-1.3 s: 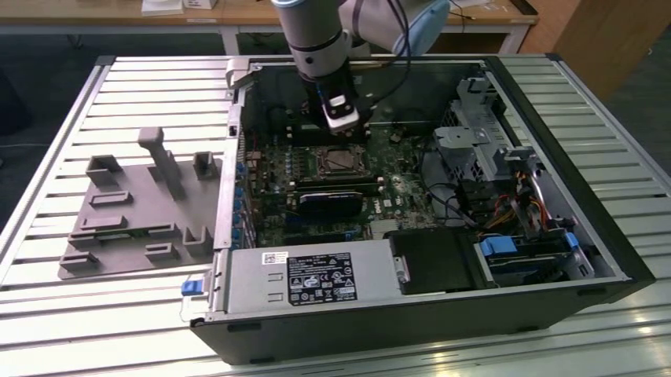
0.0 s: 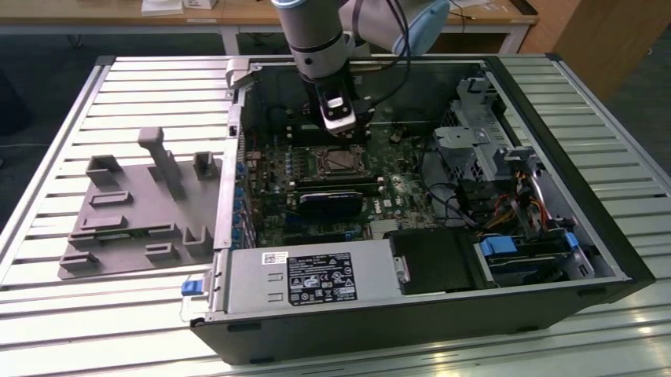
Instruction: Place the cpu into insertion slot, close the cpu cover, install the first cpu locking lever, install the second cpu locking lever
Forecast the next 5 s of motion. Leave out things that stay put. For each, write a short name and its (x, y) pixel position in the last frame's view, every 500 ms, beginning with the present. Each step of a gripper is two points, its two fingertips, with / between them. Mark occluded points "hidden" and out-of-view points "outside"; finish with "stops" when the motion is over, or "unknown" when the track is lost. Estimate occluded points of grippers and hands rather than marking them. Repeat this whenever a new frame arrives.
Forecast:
gripper: (347, 146)/(347, 146) (347, 146)/(347, 146) (347, 144)/(347, 144) (348, 139)/(348, 139) (348, 133)/(348, 133) (349, 132)/(349, 132) (346, 133)/(346, 133) (342, 135)/(342, 135) (340, 138)/(340, 138) (340, 142)/(340, 142) (341, 147)/(341, 147)

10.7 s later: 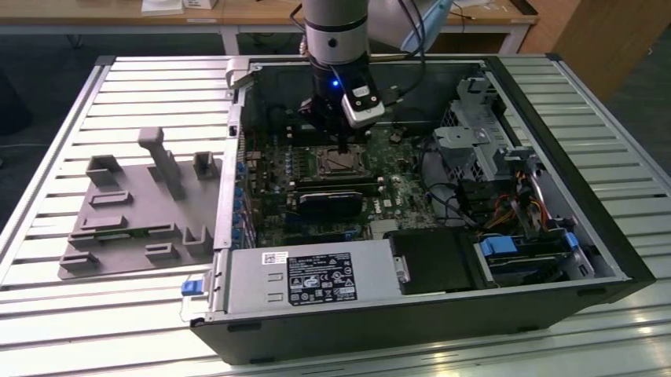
gripper: (345, 152)/(344, 152) (345, 154)/(345, 154) (345, 155)/(345, 155) (346, 158)/(345, 158) (346, 161)/(346, 161) (346, 165)/(346, 165) (344, 167)/(344, 167) (342, 167)/(342, 167) (342, 167)/(342, 167) (334, 169)/(334, 169) (334, 169)/(334, 169)

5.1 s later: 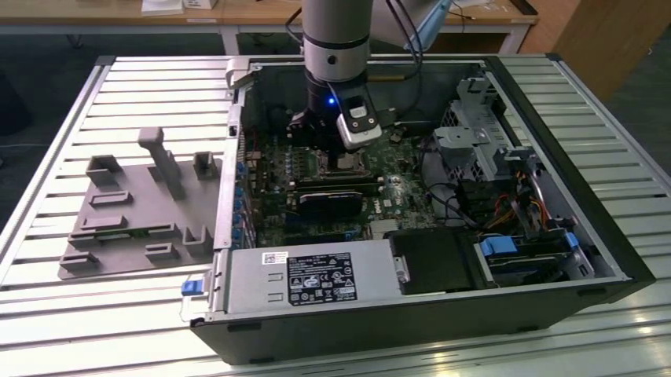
gripper: (334, 169)/(334, 169) (336, 171)/(336, 171) (338, 172)/(338, 172) (338, 173)/(338, 173) (336, 174)/(336, 174) (334, 175)/(334, 175) (332, 174)/(332, 174) (331, 177)/(331, 177) (330, 178)/(330, 178) (327, 178)/(327, 178) (324, 178)/(324, 178)

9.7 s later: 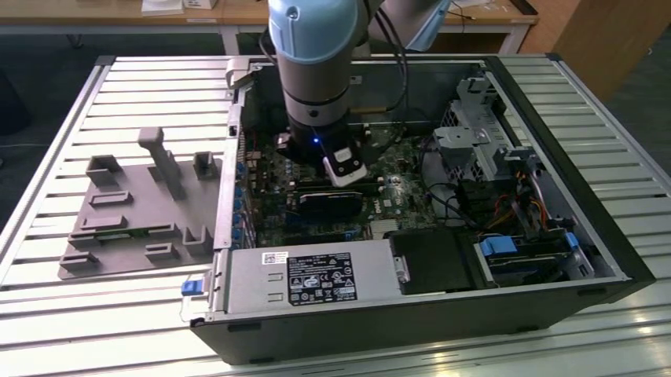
gripper: (322, 175)/(322, 175) (324, 177)/(324, 177) (324, 178)/(324, 178) (324, 176)/(324, 176) (324, 173)/(324, 173) (324, 170)/(324, 170) (327, 170)/(327, 170) (334, 169)/(334, 169) (337, 168)/(337, 168) stops

